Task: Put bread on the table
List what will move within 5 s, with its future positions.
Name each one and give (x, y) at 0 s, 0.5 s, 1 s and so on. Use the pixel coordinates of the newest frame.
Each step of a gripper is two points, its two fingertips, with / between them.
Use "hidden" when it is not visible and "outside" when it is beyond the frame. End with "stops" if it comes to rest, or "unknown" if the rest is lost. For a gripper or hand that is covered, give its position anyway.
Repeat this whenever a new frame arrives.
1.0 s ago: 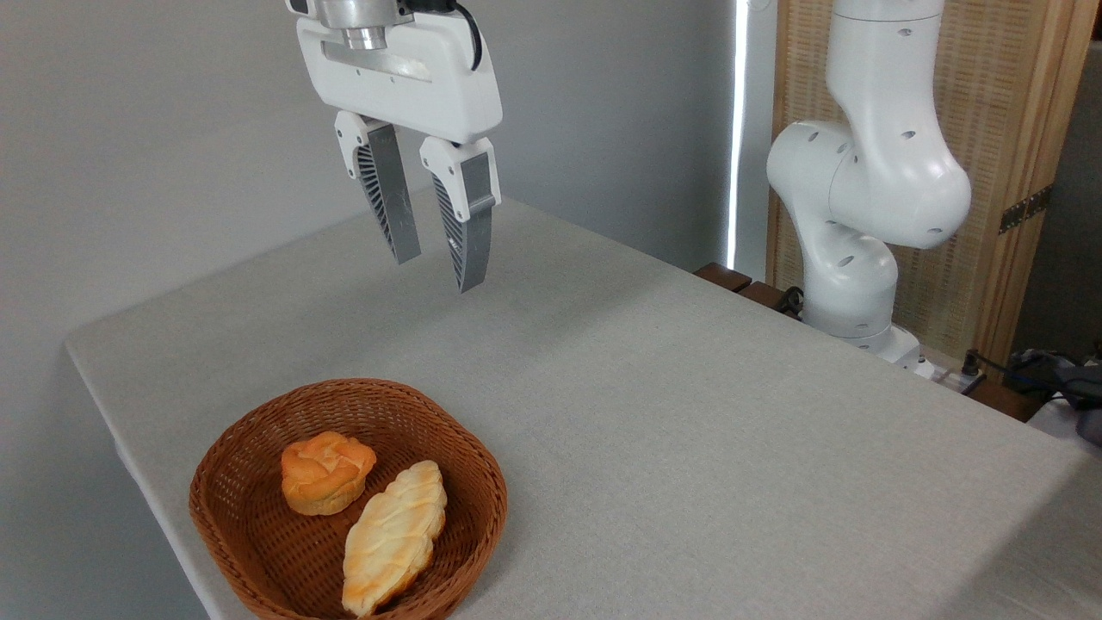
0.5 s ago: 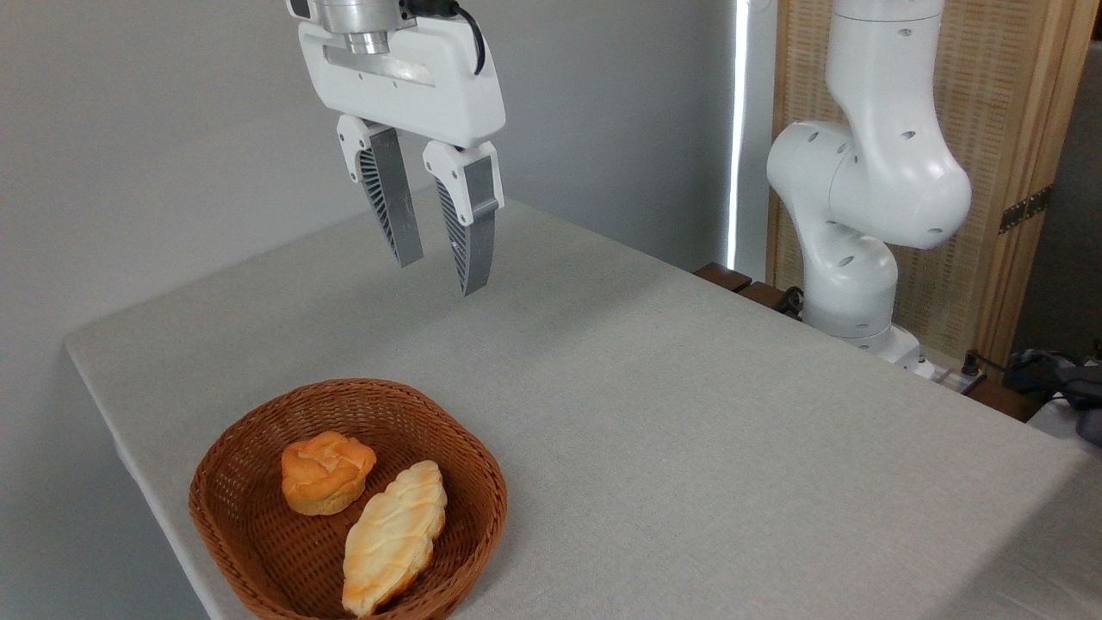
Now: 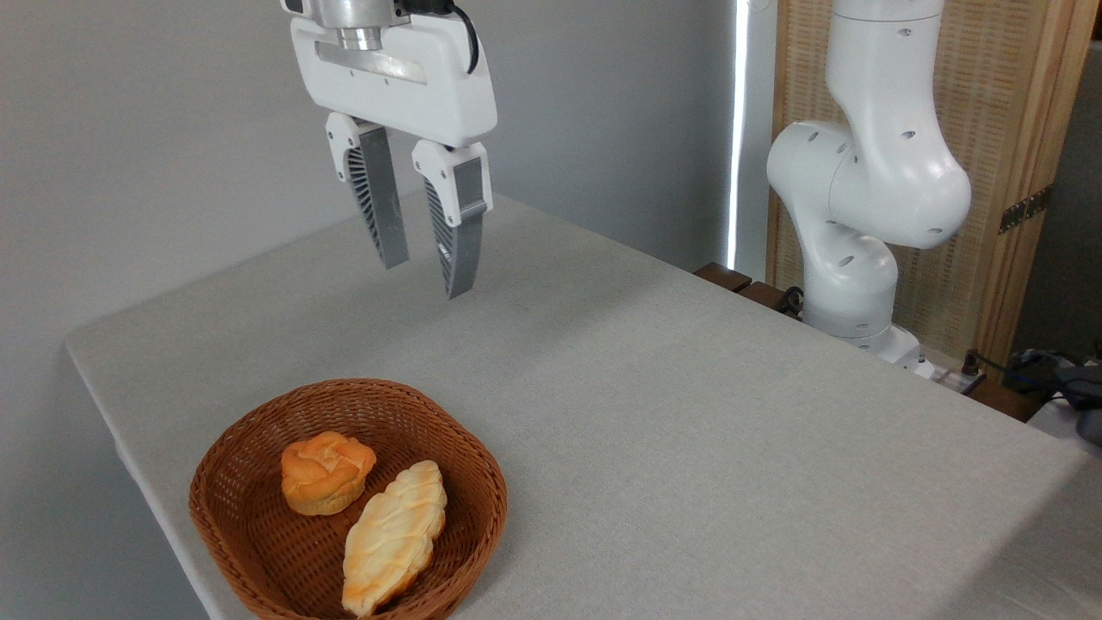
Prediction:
round orange bread roll: (327, 472) (327, 472) (327, 472) (326, 474) (324, 475) (322, 473) (328, 446) (371, 374) (436, 330) (476, 345) (486, 360)
robot gripper: (396, 265)/(456, 296) (348, 346)/(399, 384) (300, 427)/(341, 472) (301, 441)/(341, 488) (303, 451)/(339, 496) (308, 454)/(334, 490) (315, 427)/(337, 455) (356, 352)/(379, 379) (421, 311)/(443, 335) (463, 327)/(481, 352) (467, 331)/(491, 362)

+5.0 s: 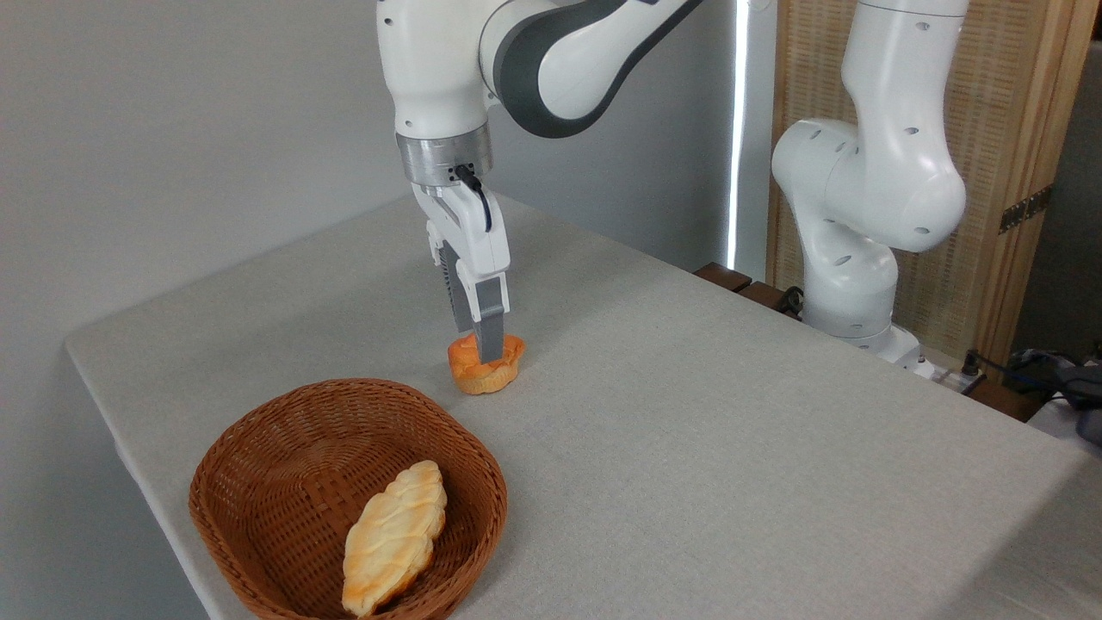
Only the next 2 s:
robot gripper: (467, 331)/(491, 362) (430, 276)/(463, 308) (377, 255)/(429, 291) (381, 260)/(433, 294) (384, 265)/(437, 298)

